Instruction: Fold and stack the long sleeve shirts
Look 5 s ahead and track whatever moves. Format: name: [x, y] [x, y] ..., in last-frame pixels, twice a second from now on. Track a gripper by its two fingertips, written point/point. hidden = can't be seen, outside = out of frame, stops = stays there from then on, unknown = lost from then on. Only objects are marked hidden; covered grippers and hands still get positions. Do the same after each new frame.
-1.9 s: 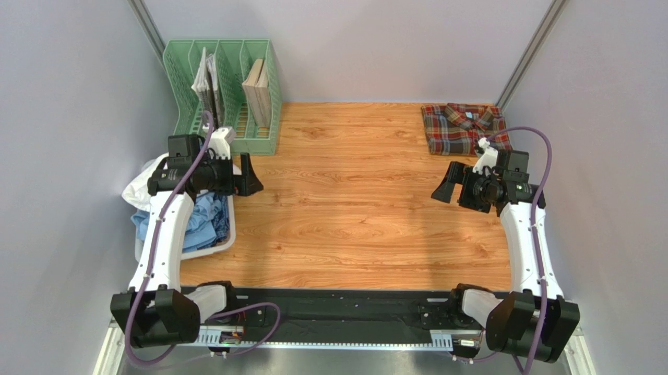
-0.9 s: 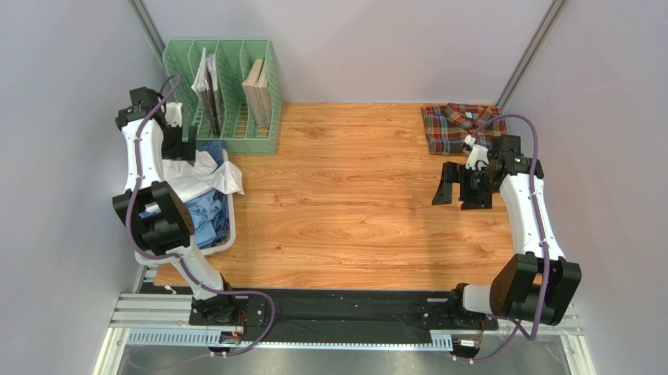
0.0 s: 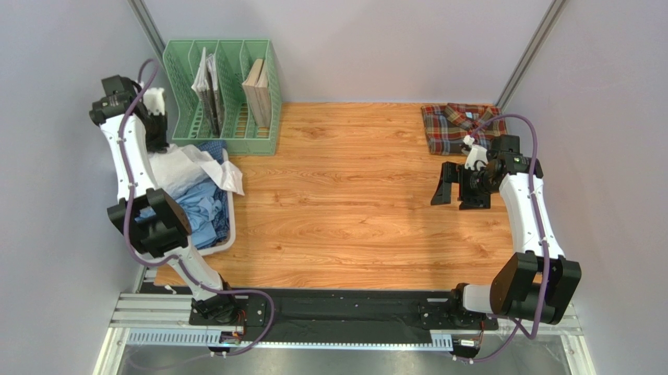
white long sleeve shirt: [186, 172] [219, 134] [289, 187] [342, 226] [339, 224] [339, 224] [348, 219] [354, 216] [357, 216] [356, 210] [359, 207]
robot's left gripper: [165, 153]/[165, 153] [211, 69]/[211, 69] [305, 38]/[305, 38] [262, 159]/[279, 171] [279, 215]/[290, 232] [268, 228]/[281, 245] [271, 221]/[271, 221] [274, 193]/[283, 208] [268, 226]/[276, 250] [277, 210]/[277, 210] [307, 76]/[307, 76]
robot's right gripper: [432, 204]/[458, 207] [431, 203]/[457, 207] [431, 205]/[456, 209] [430, 203]/[455, 202] [406, 194]/[428, 188] [393, 188]/[413, 180] [405, 180]/[405, 180] [418, 168]/[418, 168] [420, 167]/[420, 167] [419, 168]/[419, 168] [417, 197]/[417, 197]

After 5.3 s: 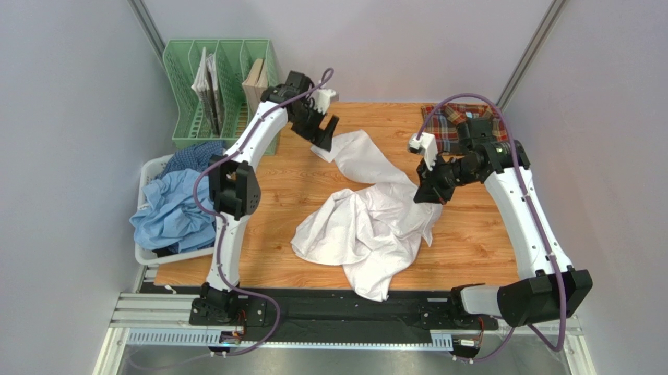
white long sleeve shirt: [371, 217] [376, 215] [375, 214] [370, 218] [369, 218] [372, 211] [384, 191] [389, 177] [371, 180] [384, 106] [385, 81]
robot's left gripper: [312, 137]/[329, 148] [303, 212]/[315, 230] [289, 195]/[289, 195] [260, 237]/[262, 248] [270, 226]/[275, 237] [274, 243]/[274, 243] [248, 148]/[248, 148] [204, 149]/[204, 149] [240, 123]/[240, 123] [244, 5]/[244, 5] [241, 60]/[241, 60]
robot's right gripper: [416, 200]/[416, 200] [430, 177]/[430, 177] [443, 158]/[443, 158] [445, 212]/[445, 212] [446, 217]/[446, 217] [446, 196]/[446, 196] [503, 120]/[503, 120] [515, 119]/[515, 119] [494, 99]/[494, 99] [498, 24]/[498, 24] [515, 42]/[515, 42]

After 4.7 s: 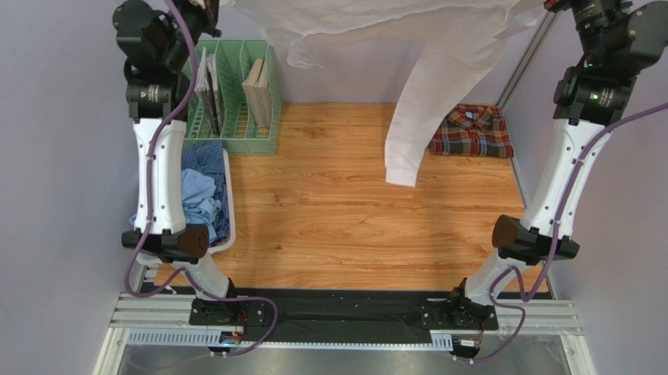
white long sleeve shirt: [407, 36] [365, 124] [378, 201] [371, 207] stops
robot's left gripper: outside [269, 177]/[269, 177] [258, 233]/[258, 241] [273, 208]/[277, 219] [287, 183]/[290, 186] [275, 171]/[277, 172] [289, 174]/[294, 180] [281, 169]/[283, 170] [280, 167]/[282, 169] [277, 166]/[278, 167] [284, 159]/[290, 164]
robot's right gripper: outside [477, 159]/[477, 159] [467, 240]/[473, 232] [454, 222]/[465, 212] [443, 213]/[454, 211] [446, 200]/[457, 198] [454, 221]/[465, 218] [470, 224]/[480, 220] [433, 172]/[445, 170] [430, 175]/[443, 173] [430, 176]/[430, 176]

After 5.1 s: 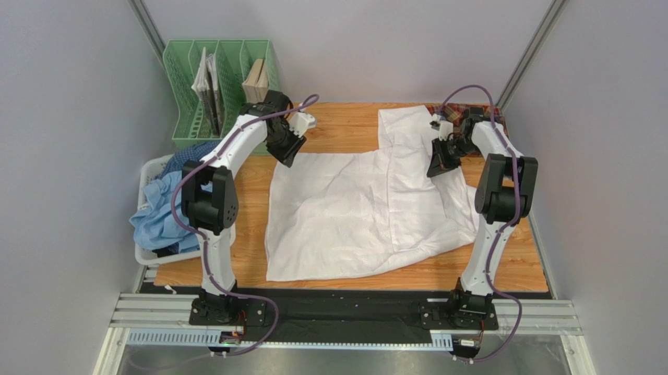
white long sleeve shirt: [373, 203] [373, 203] [373, 203] [373, 203] [373, 203] [377, 205] [379, 206] [379, 206] [380, 205] [385, 200] [388, 191]
robot's left gripper: [285, 161]/[291, 166] [284, 165]/[289, 170] [283, 166]/[297, 178] [284, 169]/[297, 180] [284, 173]/[295, 182] [271, 216]/[276, 227] [272, 270]/[268, 287] [281, 272]/[276, 285] [281, 276]/[281, 276] [283, 243]/[283, 243] [285, 212]/[285, 212]
robot's right gripper: [429, 176]/[429, 176] [440, 187]/[441, 186] [427, 184]/[446, 177] [418, 175]/[436, 173] [425, 179]/[425, 179] [453, 207]/[453, 207] [465, 235]/[465, 235] [469, 237]/[469, 237] [470, 233]/[470, 233] [471, 196]/[471, 196] [459, 129]/[459, 129]

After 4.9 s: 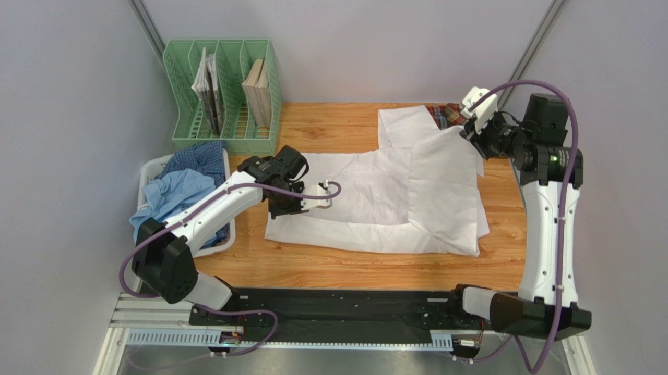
robot's left gripper: [285, 214]/[285, 214] [286, 210]/[286, 210] [284, 217]/[284, 217] [280, 216]/[280, 216] [274, 210]/[279, 219] [270, 224]/[274, 231] [262, 235]/[262, 236] [269, 208]/[274, 216] [272, 222]/[277, 233] [274, 227]/[274, 227] [269, 219]/[273, 227]
robot's right gripper: [462, 133]/[462, 133] [443, 132]/[443, 132] [431, 145]/[431, 145] [419, 142]/[425, 132] [470, 196]/[485, 188] [459, 247]/[465, 246] [463, 258]/[470, 256] [463, 223]/[473, 219] [455, 240]/[464, 237] [457, 235]/[463, 233] [454, 224]/[462, 221]

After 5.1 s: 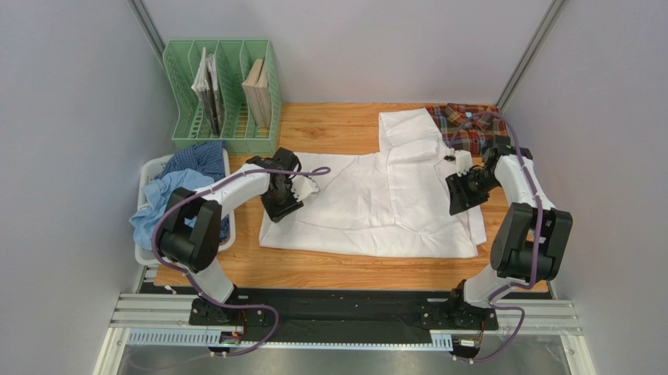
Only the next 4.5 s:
robot's left gripper: [273, 213]/[278, 222] [277, 222]/[281, 230] [277, 223]/[280, 230] [276, 225]/[277, 227] [276, 222]/[276, 222] [272, 214]/[276, 221] [274, 218]/[279, 225] [276, 226]/[276, 226] [272, 218]/[277, 225] [281, 196]/[289, 209]
robot's right gripper: [451, 214]/[459, 210] [424, 222]/[432, 216] [394, 222]/[403, 213] [395, 213]/[397, 212] [395, 198]/[407, 191] [433, 181]/[448, 176] [435, 191]/[449, 187] [442, 193]/[443, 193] [435, 189]/[449, 185] [428, 117]/[446, 115]

